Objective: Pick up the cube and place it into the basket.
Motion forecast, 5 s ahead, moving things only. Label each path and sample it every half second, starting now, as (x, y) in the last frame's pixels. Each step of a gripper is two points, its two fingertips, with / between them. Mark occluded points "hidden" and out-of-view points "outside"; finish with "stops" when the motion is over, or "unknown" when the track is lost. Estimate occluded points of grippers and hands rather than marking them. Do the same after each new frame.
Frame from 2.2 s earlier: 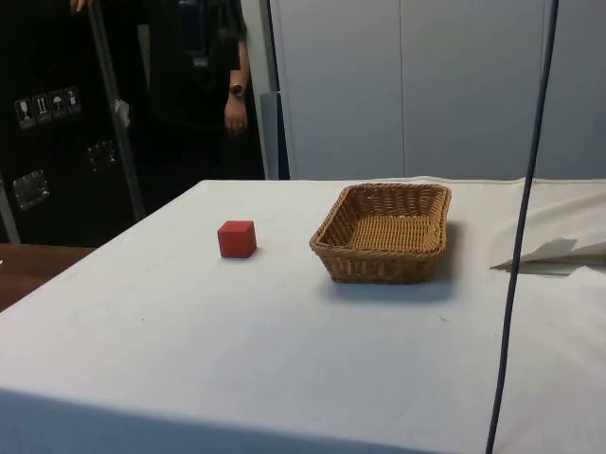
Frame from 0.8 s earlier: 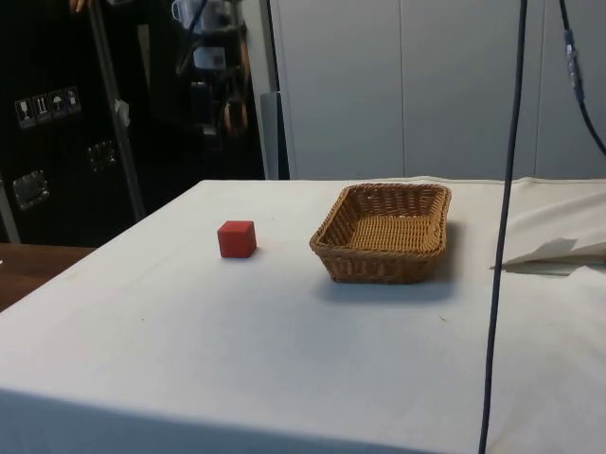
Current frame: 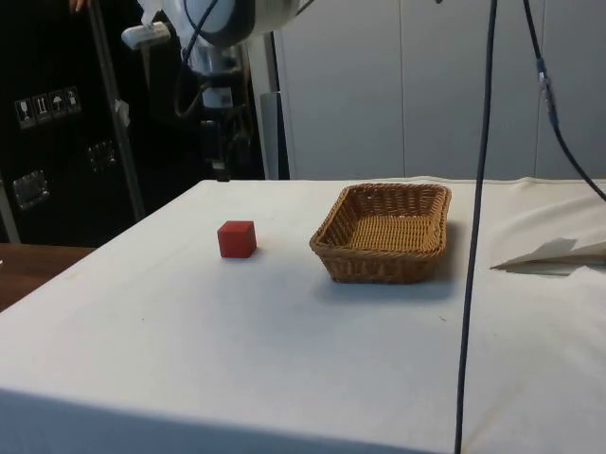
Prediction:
red cube: (237, 239) (237, 239) (237, 239) (237, 239) (237, 239) (237, 239) (237, 238) (239, 236) (250, 210) (263, 187) (281, 174)
robot gripper: (223, 178)/(243, 160) (223, 195)/(244, 177) (223, 214)/(244, 195) (223, 228)/(244, 209) (225, 238)/(246, 218) (227, 242)/(246, 222) (225, 244)/(243, 225) (228, 245)/(241, 229) (240, 218)/(253, 204) (253, 194)/(266, 181) (271, 181)/(283, 169)

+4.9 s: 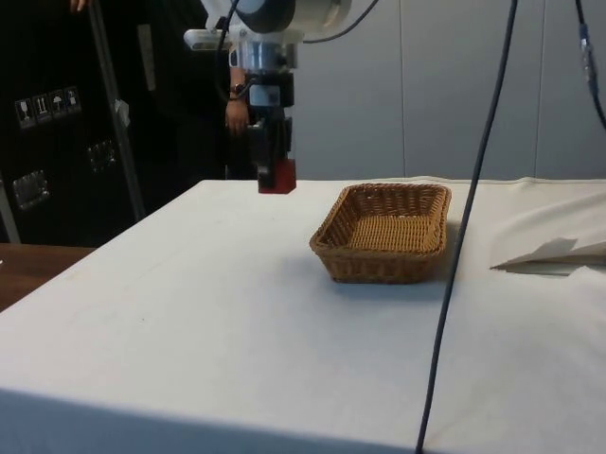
red cube: (276, 176) (297, 166) (321, 162) (338, 161) (354, 167) (369, 181) (378, 193) (382, 203) (386, 213) (386, 217) (385, 221)
robot gripper: (267, 184)/(279, 171) (288, 173)/(300, 162) (312, 169)/(323, 158) (330, 168)/(339, 157) (348, 176)/(355, 164) (364, 190)/(370, 177) (373, 203)/(378, 188) (377, 213)/(382, 198) (382, 223)/(386, 207) (379, 221)/(385, 204) (377, 219)/(383, 200)

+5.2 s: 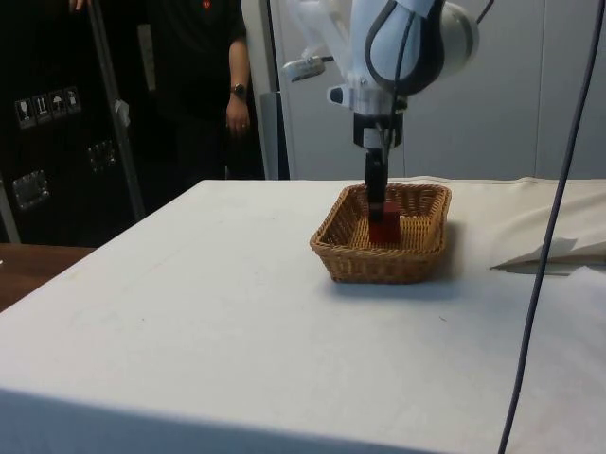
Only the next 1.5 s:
robot gripper: (376, 219)/(383, 199) (351, 190)/(359, 173) (325, 165)/(335, 149) (305, 153)/(316, 138)

